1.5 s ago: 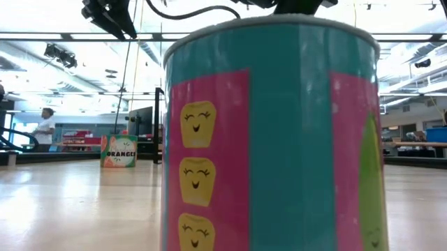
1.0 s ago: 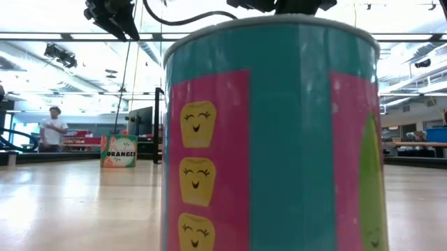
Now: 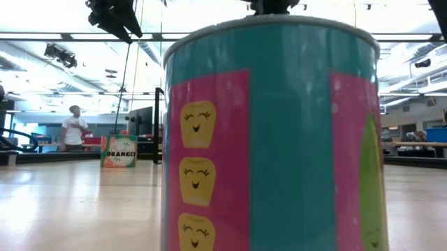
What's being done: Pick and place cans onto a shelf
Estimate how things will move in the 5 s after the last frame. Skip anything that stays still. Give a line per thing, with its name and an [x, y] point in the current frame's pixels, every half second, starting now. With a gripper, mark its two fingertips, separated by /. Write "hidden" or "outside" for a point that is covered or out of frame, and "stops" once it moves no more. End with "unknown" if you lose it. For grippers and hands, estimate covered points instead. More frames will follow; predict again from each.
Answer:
robot's left gripper: [133, 43]/[143, 37] [144, 35]/[154, 26] [158, 19]/[168, 7] [166, 10]/outside [165, 10]/outside [160, 0]/outside stops
robot's right gripper: [256, 44]/[246, 53] [275, 78]/[269, 80] [274, 108]/[271, 111] [278, 116]/[276, 119] [276, 113]/[275, 117] [275, 94]/[273, 101] [280, 109]/[277, 113] [289, 111]/[284, 115] [289, 107]/[281, 109] [290, 110]/[283, 114] [281, 95]/[278, 100]

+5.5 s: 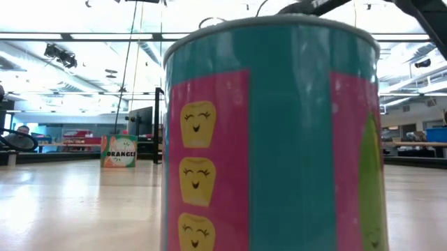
robot's left gripper: [161, 1]/outside [162, 5]/outside [162, 5]/outside [162, 5]/outside [162, 4]/outside [162, 3]/outside [162, 3]/outside [163, 2]/outside [159, 6]/outside [160, 8]/outside [134, 83]/[141, 70]
robot's right gripper: [231, 88]/[234, 97] [237, 107]/[240, 114] [238, 109]/[237, 113] [249, 109]/[247, 112] [244, 106]/[244, 111] [241, 104]/[244, 112] [234, 94]/[241, 103] [241, 104]/[248, 114] [242, 102]/[248, 112] [234, 88]/[242, 99] [258, 6]/[265, 28]

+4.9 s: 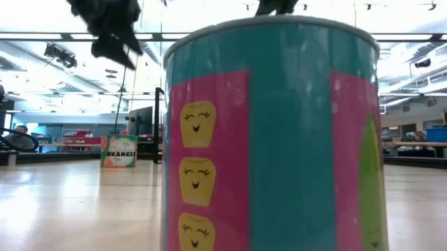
small mandarin oranges can: [119, 151] [119, 151] [119, 151] [119, 151] [119, 151] [119, 151] [161, 61] hidden hidden hidden hidden
robot's left gripper: [137, 71]/[144, 56] [122, 87]/[128, 76] [109, 115]/[113, 112] [116, 127]/[113, 127] [124, 140]/[122, 139] [121, 152]/[121, 152] [164, 74]/[163, 58] [214, 93]/[216, 88] [216, 127]/[218, 126] [218, 131]/[219, 131] [219, 126]/[221, 128]
robot's right gripper: [254, 22]/[261, 41] outside outside outside/[290, 7] outside/[290, 8] outside/[294, 10] outside/[298, 11] outside/[306, 10] outside/[305, 5] outside/[299, 2] outside/[298, 2]

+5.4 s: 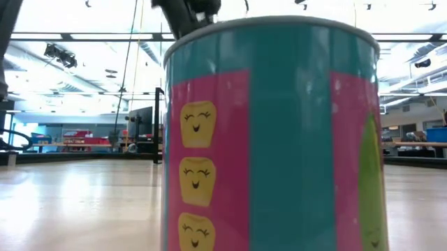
teal and pink corn can: [274, 141] [274, 141] [274, 141] [279, 141] [307, 139] [323, 138] [323, 138] [325, 131] [304, 140] [262, 89] [226, 57]
robot's left gripper: [208, 85]/[211, 77] [189, 18]/outside outside [142, 129]/[18, 55] [199, 149]/[169, 74] [246, 85]/outside [340, 4]/outside [304, 84]/outside [280, 162]/[375, 150] [248, 131]/[257, 117] [219, 60]/[227, 53]
robot's right gripper: outside/[297, 0] outside outside [414, 22]/[300, 99] outside/[372, 157] outside outside outside outside outside outside/[312, 40]

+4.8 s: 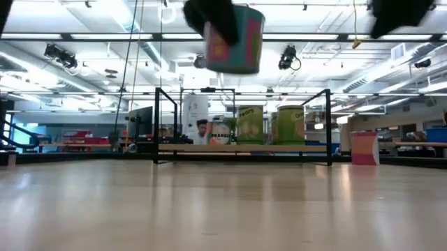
teal and pink corn can: [234, 40] [217, 76] [217, 104] [217, 125] [215, 129] [215, 131] stops
robot's left gripper: [230, 60]/[234, 45] [212, 78]/[220, 74] [213, 110]/[221, 107] [216, 126]/[224, 125] [219, 132]/[225, 130] [216, 138]/[218, 140] [217, 140]/[221, 139] [215, 131]/[220, 131] [213, 97]/[222, 93] [217, 67]/[227, 58] [209, 72]/[217, 66]
robot's right gripper: outside/[371, 35] outside/[294, 32] [276, 25]/[287, 46] [250, 45]/[268, 64] [258, 37]/[275, 59] [282, 25]/[289, 50] [284, 26]/[289, 50] [272, 26]/[280, 46] [280, 53]/[294, 62] [324, 68]/[348, 77] [351, 92]/[381, 98]

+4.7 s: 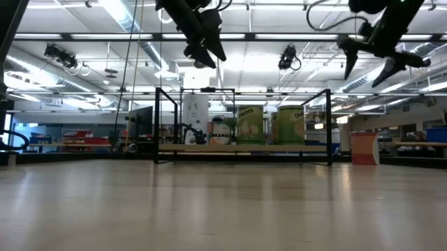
mixed fruit can: [365, 149] [365, 149] [365, 149] [360, 149] [360, 142] [342, 89] [309, 47] [275, 68] [277, 122] [291, 141] [292, 142]
robot's left gripper: [217, 67]/[226, 59] [206, 74]/[214, 68] [210, 72]/[216, 65] [209, 73]/[215, 66] [212, 71]/[218, 62] [222, 62]/[228, 46] [216, 21]/outside outside outside outside outside
robot's right gripper: [347, 79]/[375, 86] [353, 105]/[382, 111] [356, 125]/[385, 129] [350, 136]/[379, 141] [352, 138]/[374, 142] [338, 85]/[360, 92] [306, 17]/[315, 34] [271, 32]/[262, 53] [302, 101]/[263, 113] [313, 93]/[268, 108] outside/[310, 12]

